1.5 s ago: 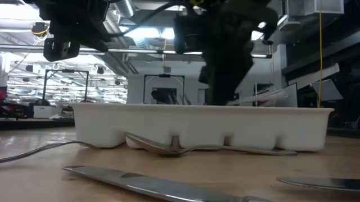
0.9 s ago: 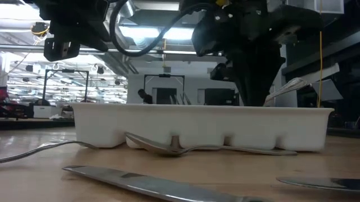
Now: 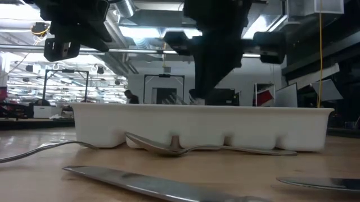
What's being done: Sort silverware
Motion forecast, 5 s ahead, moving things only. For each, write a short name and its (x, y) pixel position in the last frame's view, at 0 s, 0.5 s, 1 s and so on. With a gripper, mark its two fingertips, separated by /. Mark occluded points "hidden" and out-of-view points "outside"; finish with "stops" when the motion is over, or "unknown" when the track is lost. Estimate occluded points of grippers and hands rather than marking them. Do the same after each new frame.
silver fork: (192, 102) hidden hidden hidden (192, 105) (192, 113) stops
robot's left gripper: (109, 48)/(111, 41) (109, 48)/(111, 42) (109, 48)/(112, 42) (109, 48)/(112, 42) (109, 48)/(112, 42) (110, 47)/(112, 41) outside outside (7, 141)/(12, 133) (38, 128)/(41, 116) (24, 153)/(31, 135)
robot's right gripper: (205, 98)/(203, 97) (203, 115)/(202, 114) (208, 116)/(206, 116) (201, 115)/(200, 114) (202, 115)/(192, 111) (213, 94)/(202, 91) (224, 29)/(218, 33) outside outside stops

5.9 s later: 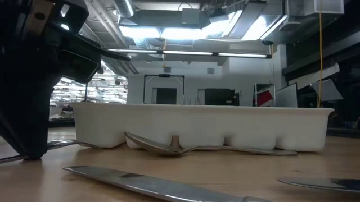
silver fork: (39, 151) (51, 130) (49, 122) hidden hidden (199, 60) (192, 72) (188, 86) (184, 103) (184, 105) hidden
robot's left gripper: (54, 167)/(55, 167) (65, 128)/(65, 128) (98, 65)/(98, 64) (212, 6)/(212, 6) (214, 13)/(214, 13) (198, 62)/(197, 62) (190, 66)/(190, 67) (188, 99)/(188, 99) (187, 102)/(187, 102) (188, 102)/(183, 105) (192, 62)/(189, 64)

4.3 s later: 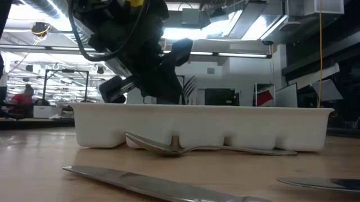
silver spoon: hidden hidden hidden hidden hidden hidden hidden hidden hidden (179, 109) (208, 87)
robot's left gripper: (187, 102)/(186, 103) (191, 90)/(183, 96) (181, 59)/(183, 58) (178, 93)/(180, 91) (180, 110)/(181, 110) (179, 122)/(180, 122) (179, 127)/(180, 127) (163, 132)/(163, 132) (166, 128)/(166, 128) (175, 113)/(175, 113) (207, 85)/(207, 85)
robot's right gripper: outside outside outside (225, 11)/(227, 14) (213, 47)/(216, 49) (210, 55)/(212, 57) (210, 55)/(212, 57) (210, 55)/(212, 57) (211, 55)/(213, 57) (212, 56)/(215, 58) (227, 36)/(229, 39)

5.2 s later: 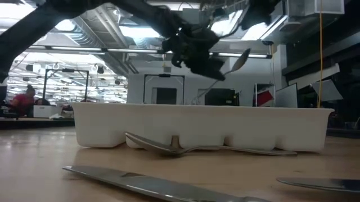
silver spoon: (222, 76) (242, 82) hidden hidden hidden hidden hidden hidden hidden hidden hidden
robot's left gripper: (221, 78)/(221, 78) (236, 88)/(235, 88) (251, 108)/(247, 111) (254, 106)/(249, 110) (194, 60)/(192, 59) (67, 20)/(66, 19) (15, 4)/(15, 4) (13, 41)/(13, 40) (20, 47)/(20, 46) stops
robot's right gripper: (240, 27)/(242, 30) (263, 6)/(264, 11) outside/(264, 6) outside/(264, 6) outside/(262, 8) (247, 10)/(249, 19) (244, 56)/(250, 62) (252, 114)/(260, 115) (258, 139)/(266, 137) (262, 142)/(263, 141) (256, 111)/(257, 111)

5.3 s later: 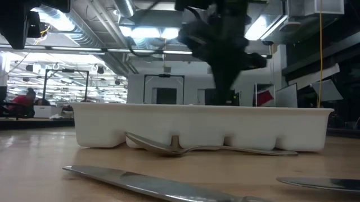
robot's left gripper: (20, 47)/(19, 47) (20, 47)/(20, 47) (24, 48)/(24, 48) (24, 48)/(24, 48) (31, 49)/(31, 49) (42, 51)/(42, 50) (49, 52)/(49, 52) stops
robot's right gripper: (220, 98)/(221, 98) (222, 98)/(222, 99) (241, 93)/(242, 93) (278, 74)/(278, 74) (275, 45)/(274, 45) (273, 50)/(273, 50) (263, 70)/(259, 74) (266, 111)/(254, 109) (267, 126)/(254, 123) (266, 132)/(254, 129) (261, 130)/(254, 128)

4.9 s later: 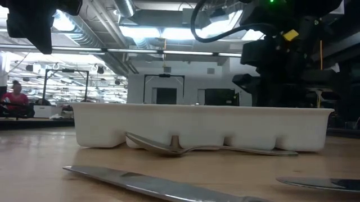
shiny metal utensil: (217, 108) (222, 106) (228, 106) (226, 105) (220, 105) (217, 105) (217, 107) hidden hidden hidden hidden
robot's left gripper: (51, 53)/(51, 53) (51, 53)/(51, 53) (51, 53)/(51, 53) (51, 53)/(51, 53) (51, 53)/(51, 53) (51, 53)/(51, 53) (51, 53)/(51, 53) (51, 53)/(51, 53) (96, 53)/(96, 53) (126, 69)/(126, 69) (115, 96)/(115, 96)
robot's right gripper: (260, 131)/(254, 129) (246, 112)/(239, 109) (241, 110)/(233, 106) (237, 109)/(228, 104) (229, 105)/(220, 99) stops

